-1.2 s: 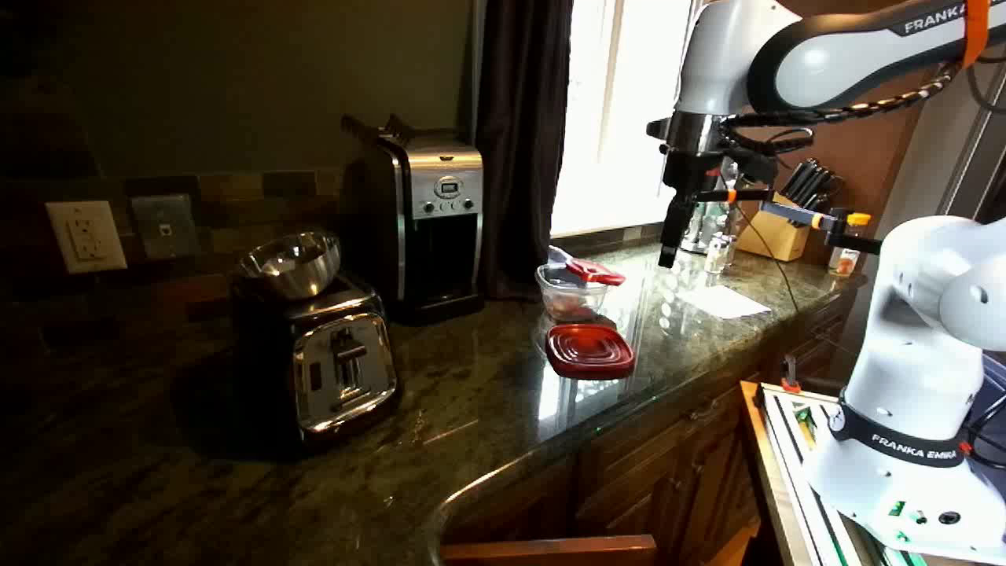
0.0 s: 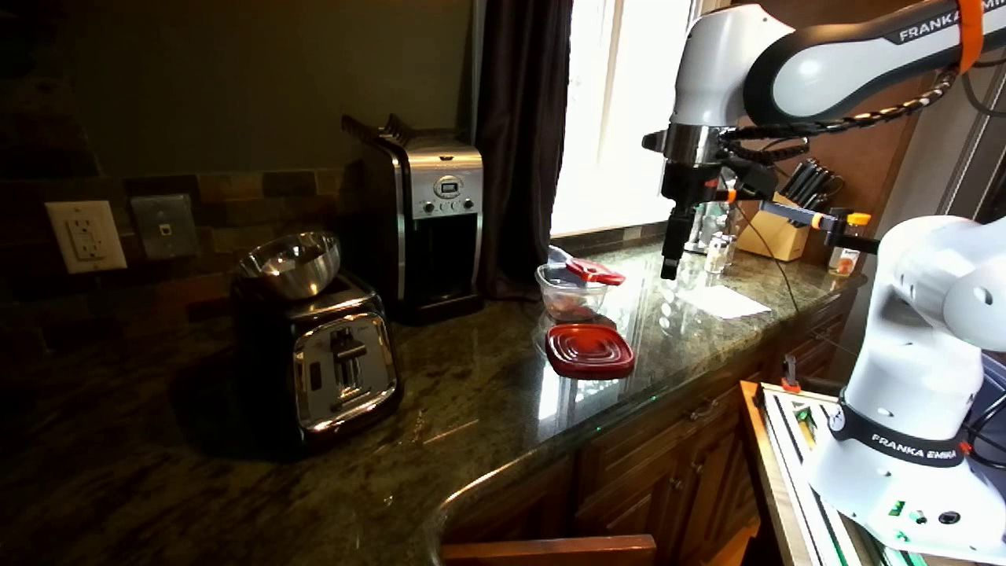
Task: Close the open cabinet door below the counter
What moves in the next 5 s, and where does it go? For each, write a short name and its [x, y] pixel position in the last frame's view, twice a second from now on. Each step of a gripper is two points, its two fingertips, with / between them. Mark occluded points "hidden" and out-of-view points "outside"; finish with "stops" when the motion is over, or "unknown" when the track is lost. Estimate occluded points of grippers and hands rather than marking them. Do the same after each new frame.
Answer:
brown wooden cabinet door: [549, 553] [549, 553] [549, 553] [549, 553] [549, 553] [549, 553] [549, 553] [546, 555] [528, 559] [500, 561] [485, 561]
gripper: [674, 257]/[668, 278] [652, 278]/[668, 301] [644, 280]/[665, 306] [601, 357]/[638, 397] [651, 492]/[710, 547] [652, 497]/[698, 551] [627, 514]/outside [623, 544]/outside [625, 556]/outside [636, 548]/outside [619, 559]/outside

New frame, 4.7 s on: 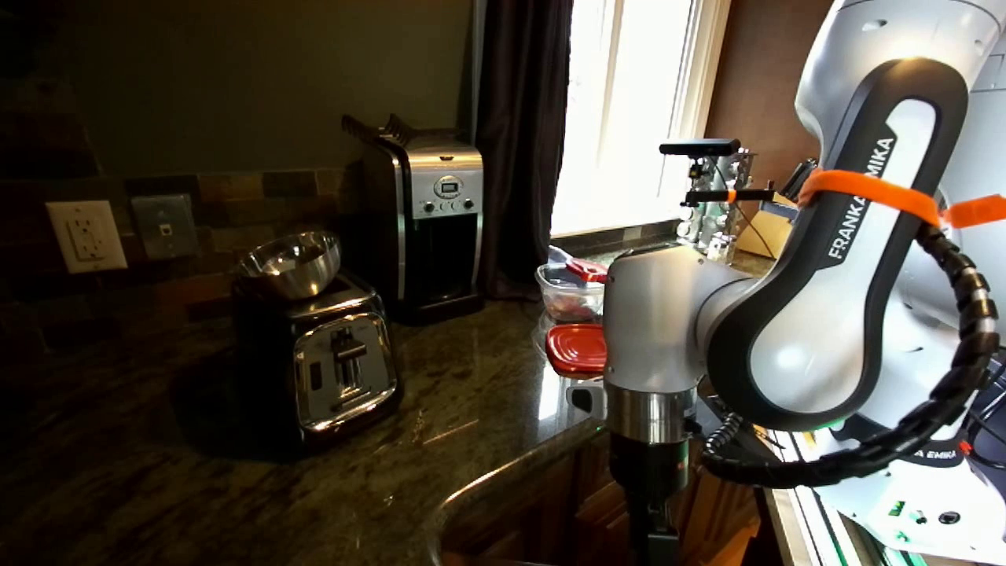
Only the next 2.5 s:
gripper: [639, 548]/outside [607, 563]/outside outside outside outside outside

